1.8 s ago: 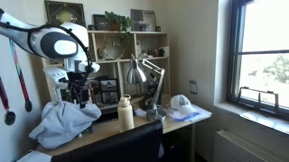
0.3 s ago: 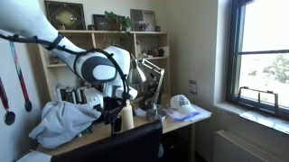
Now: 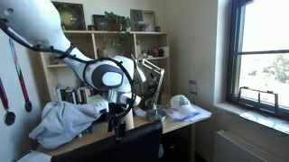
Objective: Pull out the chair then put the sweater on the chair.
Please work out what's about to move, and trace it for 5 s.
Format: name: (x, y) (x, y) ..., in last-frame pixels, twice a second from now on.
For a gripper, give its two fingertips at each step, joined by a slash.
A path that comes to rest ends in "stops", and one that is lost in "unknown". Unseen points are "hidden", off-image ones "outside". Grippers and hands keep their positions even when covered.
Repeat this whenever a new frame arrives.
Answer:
black office chair: (121, 148) (122, 148) (132, 147) (147, 147) (166, 148) (171, 149) (174, 149) stops
gripper: (118, 143)/(111, 132) (121, 153)/(113, 142) (132, 154)/(126, 142) (147, 159)/(141, 145) outside/(160, 153) outside/(171, 152) (164, 111)/(152, 104) (116, 91)/(106, 87) (79, 98)/(67, 95) (74, 112)/(60, 111) (77, 121)/(68, 120)

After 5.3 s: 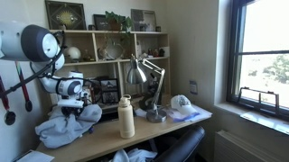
light grey sweater: (66, 126) (67, 124) (65, 121) (62, 113) (60, 104) (58, 96) (60, 92) (70, 91) (87, 94) (115, 94) (146, 98)
gripper: (76, 119)/(70, 119) (76, 118)/(73, 117) (72, 110)/(70, 110) (67, 98)/(64, 97) (60, 78)/(57, 77) (53, 63)/(50, 61) (60, 49)/(57, 47) (74, 44)/(72, 42) (92, 48)/(90, 46) (115, 43)/(114, 41) (148, 42)/(147, 41)

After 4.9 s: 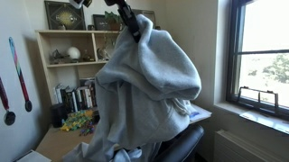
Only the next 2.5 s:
light grey sweater: (144, 93) (150, 111) (140, 128) (132, 140) (133, 145) (134, 150)
gripper: (141, 41)/(139, 39) (146, 64)/(145, 63) (132, 94)/(131, 92) (137, 122)/(135, 120) (141, 137)/(136, 128) (129, 108)/(121, 99)

